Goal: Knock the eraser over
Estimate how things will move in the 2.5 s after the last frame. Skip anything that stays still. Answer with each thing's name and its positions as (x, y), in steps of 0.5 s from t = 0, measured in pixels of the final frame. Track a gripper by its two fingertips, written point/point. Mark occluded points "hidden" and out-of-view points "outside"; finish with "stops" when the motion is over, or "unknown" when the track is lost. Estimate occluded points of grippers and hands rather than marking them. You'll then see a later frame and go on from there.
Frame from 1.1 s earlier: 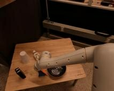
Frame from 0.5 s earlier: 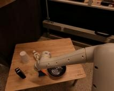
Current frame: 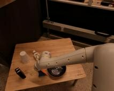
robot's right gripper: (39, 64)/(31, 75) (39, 64)/(31, 75) (39, 64)/(31, 75) (39, 63)/(31, 74) (37, 55)/(30, 64) (32, 59)/(30, 63)

